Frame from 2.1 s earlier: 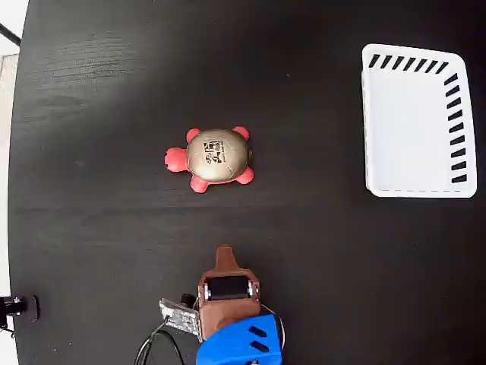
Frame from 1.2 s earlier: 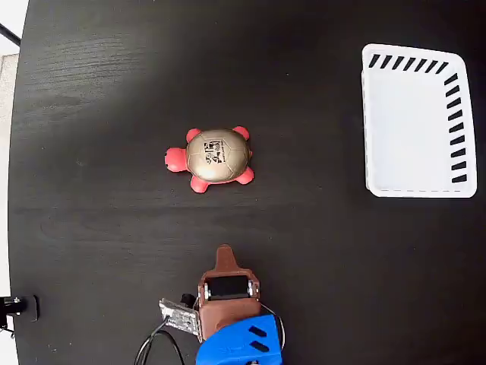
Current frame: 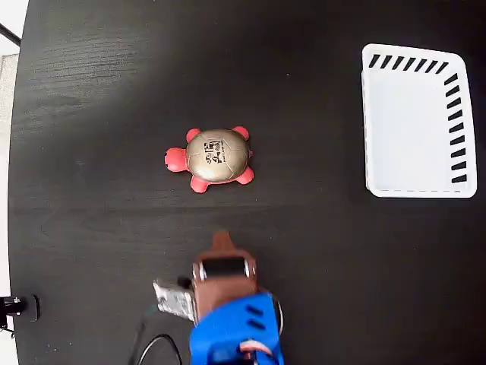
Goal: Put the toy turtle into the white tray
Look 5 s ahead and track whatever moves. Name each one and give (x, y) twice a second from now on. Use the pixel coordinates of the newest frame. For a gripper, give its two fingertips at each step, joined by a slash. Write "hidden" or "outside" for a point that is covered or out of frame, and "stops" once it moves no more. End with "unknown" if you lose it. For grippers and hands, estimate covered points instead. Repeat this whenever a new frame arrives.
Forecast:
red toy turtle with gold shell: (213, 158) (213, 158) (213, 158) (213, 158) (213, 158) (213, 158) (213, 158) (214, 159) (216, 159) (221, 159) (254, 137)
brown robot gripper: (221, 232)/(222, 239) (219, 203)/(220, 210) (218, 181)/(219, 189) (215, 149)/(220, 189) (210, 117)/(221, 187) (211, 116)/(219, 184) (214, 120)/(219, 185) (215, 121)/(220, 184) (217, 130)/(221, 183) (224, 133)/(227, 185) (264, 111)/(256, 164)

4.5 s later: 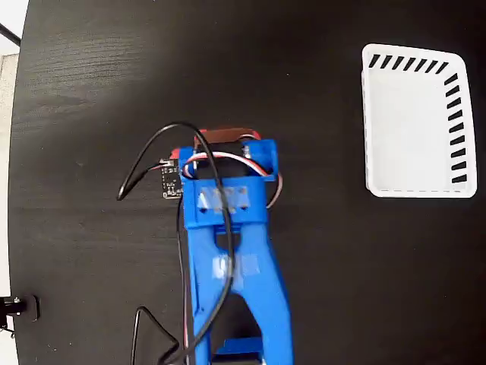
red toy turtle with gold shell: (222, 159) (256, 135) (322, 120) (409, 113) (414, 115) (419, 115) (425, 115) (416, 113) stops
brown robot gripper: (225, 133)/(227, 185) (267, 110)/(258, 162) (339, 99)/(319, 148) (431, 99)/(400, 140) (435, 101)/(403, 140) (442, 102)/(406, 139) (449, 101)/(409, 138) (458, 94)/(409, 138) (458, 90)/(412, 136) (372, 91)/(351, 126) (276, 142)/(272, 161)

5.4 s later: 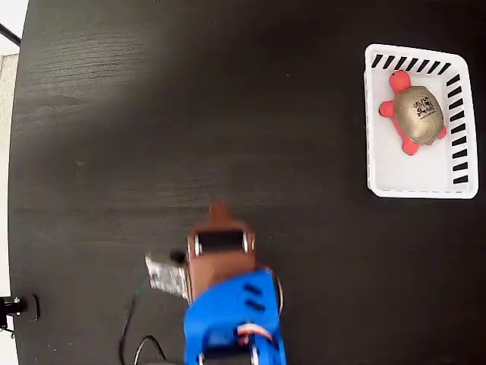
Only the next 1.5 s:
brown robot gripper: (218, 202)/(219, 210) (226, 244)/(227, 250) (229, 246)/(229, 251) (225, 246)/(226, 251)

